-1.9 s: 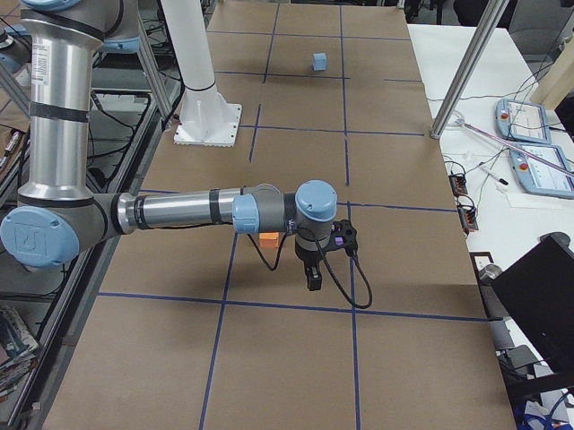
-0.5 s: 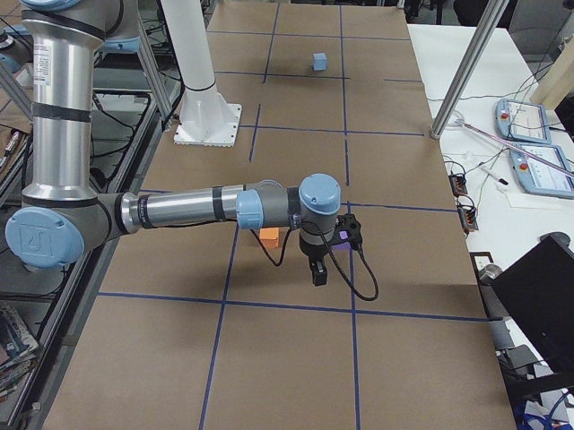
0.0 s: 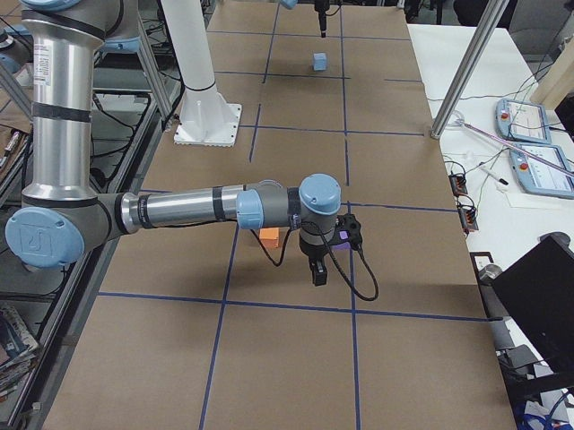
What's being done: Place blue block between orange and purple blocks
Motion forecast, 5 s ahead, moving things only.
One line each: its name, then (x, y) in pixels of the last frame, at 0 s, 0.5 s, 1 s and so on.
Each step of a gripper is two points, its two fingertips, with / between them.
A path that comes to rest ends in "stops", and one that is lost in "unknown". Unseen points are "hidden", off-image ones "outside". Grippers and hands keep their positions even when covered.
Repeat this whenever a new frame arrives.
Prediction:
light blue block: (319, 62) (319, 62) (319, 62) (320, 67) (320, 85) (321, 104) (321, 118) (320, 122) stops
left gripper: (320, 285)/(320, 280) (320, 285)/(320, 281) (320, 286)/(320, 281) (319, 286)/(319, 281) (319, 287)/(319, 282) (318, 287)/(318, 283) (318, 287)/(318, 282) (322, 283)/(322, 278) (329, 263)/(329, 258) (343, 211)/(343, 207) (336, 179)/(336, 175)
right gripper: (324, 38)/(324, 34) (322, 48)/(322, 43) (320, 58)/(321, 52) (318, 70)/(319, 64) (319, 89)/(320, 82) (319, 109)/(320, 101) (320, 119)/(321, 111) (323, 103)/(324, 97) (329, 76)/(329, 72) (338, 28)/(338, 24) outside

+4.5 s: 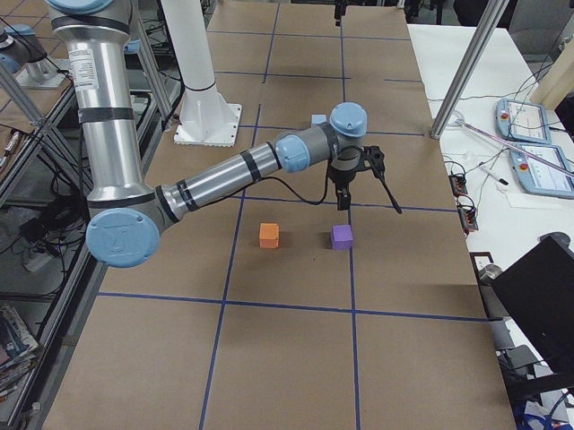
light blue block: (318, 125) (318, 125) (318, 125) (318, 125) (318, 125) (320, 125) (324, 125) (328, 126) (325, 153) (318, 196) (313, 223)
left gripper: (343, 210)/(343, 205) (336, 178)/(336, 174) (329, 147)/(329, 143) (321, 116)/(321, 111) (319, 124)/(320, 118) (320, 129)/(321, 122) (323, 130)/(324, 123) (327, 131)/(328, 123) (325, 158)/(325, 149) (318, 202)/(319, 191) (314, 230)/(314, 218)

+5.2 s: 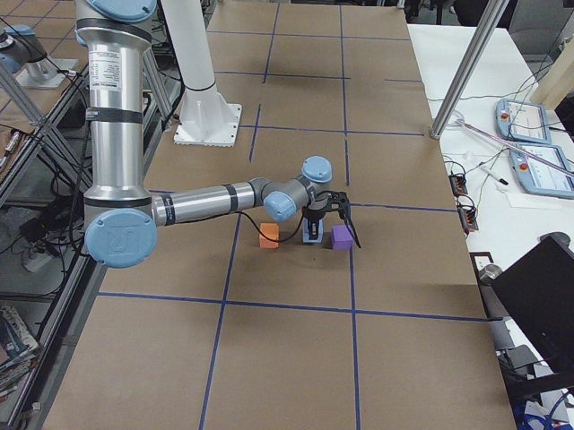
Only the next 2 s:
left gripper: (313, 238)/(313, 227) (315, 235)/(315, 225) (316, 235)/(316, 228) (302, 278)/(302, 274) (295, 288)/(295, 284)

